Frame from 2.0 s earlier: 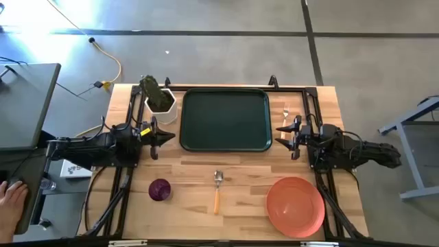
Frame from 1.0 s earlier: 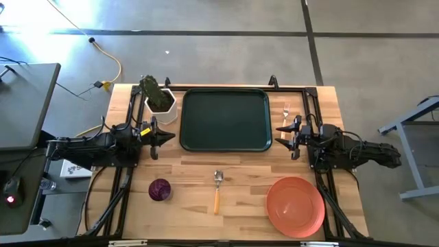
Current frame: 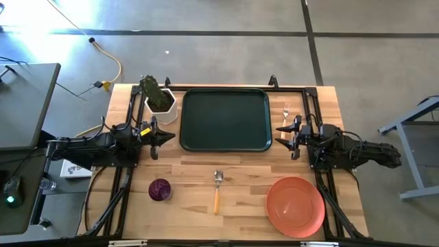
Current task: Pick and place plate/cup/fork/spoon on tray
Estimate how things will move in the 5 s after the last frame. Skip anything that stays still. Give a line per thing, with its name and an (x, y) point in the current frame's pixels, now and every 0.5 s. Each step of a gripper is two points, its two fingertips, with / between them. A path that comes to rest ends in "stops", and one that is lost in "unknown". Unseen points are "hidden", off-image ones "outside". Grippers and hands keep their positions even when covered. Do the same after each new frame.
robot's left gripper: (175, 135)/(175, 135) (175, 135)/(175, 135) (175, 133)/(175, 133) (174, 128)/(174, 128) (174, 128)/(174, 128) (174, 129)/(174, 129) (172, 121)/(172, 121) (166, 112)/(166, 112) (174, 122)/(175, 124) (176, 123)/(177, 125) (181, 126)/(182, 132)
robot's right gripper: (275, 139)/(276, 130) (275, 139)/(276, 130) (275, 139)/(276, 130) (276, 129)/(279, 120) (277, 128)/(279, 121) (282, 118)/(285, 111) (295, 103)/(301, 100) (290, 106)/(297, 104) (279, 109)/(284, 104) (270, 115)/(275, 112) (244, 112)/(250, 106)

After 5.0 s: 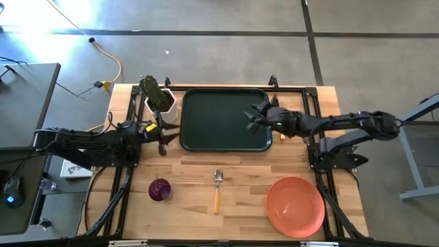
robot's left gripper: (182, 128)/(182, 134) (191, 137)/(191, 145) (216, 130)/(218, 136) (214, 151)/(216, 157) (173, 175)/(172, 180) (165, 178)/(163, 183) (165, 179)/(164, 183) (167, 172)/(167, 175) (223, 166)/(223, 169) (250, 158)/(251, 167) (268, 165)/(269, 173)
robot's right gripper: (244, 112)/(250, 106) (255, 111)/(263, 106) (281, 125)/(289, 122) (277, 137)/(285, 134) (268, 136)/(275, 134) (265, 138)/(272, 135) (264, 139)/(272, 136) (263, 139)/(271, 135) (261, 139)/(268, 133) (277, 153)/(283, 146) (291, 171)/(297, 165)

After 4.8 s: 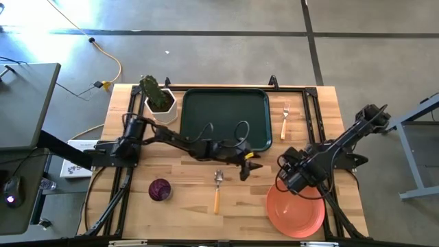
orange plate: (295, 207) (295, 207) (295, 207) (291, 201) (289, 199) (289, 198) (289, 198) (288, 198) (278, 199) (269, 201) (267, 201)
robot's left gripper: (262, 159)/(263, 167) (269, 173)/(269, 182) (266, 178)/(267, 187) (262, 178)/(263, 187) (268, 172)/(270, 180) (265, 170)/(269, 178) (264, 177)/(267, 184) (266, 179)/(267, 185) (264, 172)/(265, 173) stops
robot's right gripper: (287, 165)/(293, 159) (288, 181)/(295, 174) (283, 189)/(289, 183) (270, 178)/(276, 172) (271, 174)/(278, 168) (274, 172)/(281, 166) (274, 172)/(281, 166) (274, 171)/(282, 165) stops

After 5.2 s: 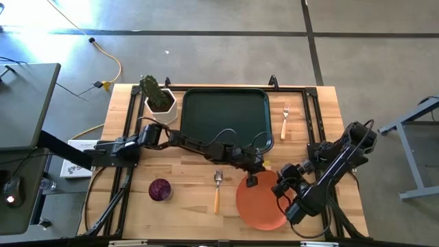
orange plate: (265, 200) (259, 197) (255, 201) (254, 201) (256, 196) (253, 176) (245, 152) (236, 127) (229, 116) (224, 115) (220, 115)
robot's left gripper: (265, 169)/(265, 169) (261, 168)/(261, 168) (255, 171)/(255, 172) (254, 171)/(254, 174) (258, 168)/(258, 168) (260, 145)/(260, 145) (242, 117)/(242, 117) (219, 97)/(219, 97) (213, 96)/(213, 97) (206, 99)/(207, 99) (202, 100)/(202, 101)
robot's right gripper: (278, 171)/(286, 166) (281, 170)/(289, 165) (282, 170)/(290, 165) (282, 170)/(290, 165) (282, 171)/(290, 166) (280, 170)/(288, 165) (277, 171)/(284, 165) (272, 164)/(280, 159) stops

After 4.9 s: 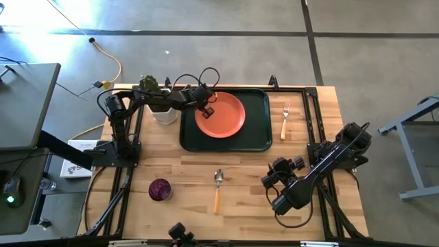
robot's left gripper: (202, 100)/(203, 101) (200, 100)/(201, 102) (199, 94)/(202, 98) (199, 126)/(199, 132) (179, 153)/(178, 158) (167, 162)/(166, 167) (169, 168)/(167, 171) (171, 168)/(170, 172) (172, 169)/(171, 172) (172, 167)/(170, 172) (166, 169)/(164, 173)
robot's right gripper: (269, 164)/(277, 160) (263, 166)/(271, 161) (257, 163)/(264, 158) (257, 163)/(264, 158) (256, 163)/(264, 157) (256, 163)/(263, 157) (255, 159)/(262, 154) stops

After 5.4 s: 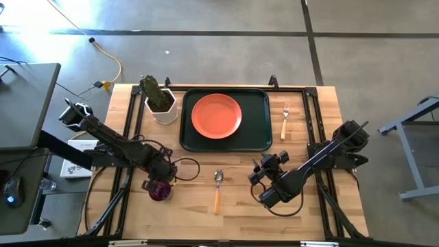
purple cup: (160, 190) (160, 190) (160, 190) (161, 190) (162, 190) (162, 189) (183, 180) (207, 162) (227, 134) (240, 117) (247, 109)
robot's left gripper: (165, 171)/(163, 175) (160, 170)/(159, 173) (163, 172)/(161, 176) (164, 164)/(163, 169) (166, 176)/(164, 183) (169, 180)/(168, 184) (183, 171)/(183, 171) (207, 154)/(207, 155) (224, 123)/(224, 123) (239, 102)/(239, 102) (246, 106)/(246, 106)
robot's right gripper: (253, 159)/(260, 153) (252, 158)/(260, 153) (252, 158)/(260, 153) (252, 157)/(260, 152) (252, 158)/(260, 152) (252, 158)/(260, 152) (253, 157)/(261, 152) (258, 162)/(265, 156) (262, 164)/(269, 159) stops

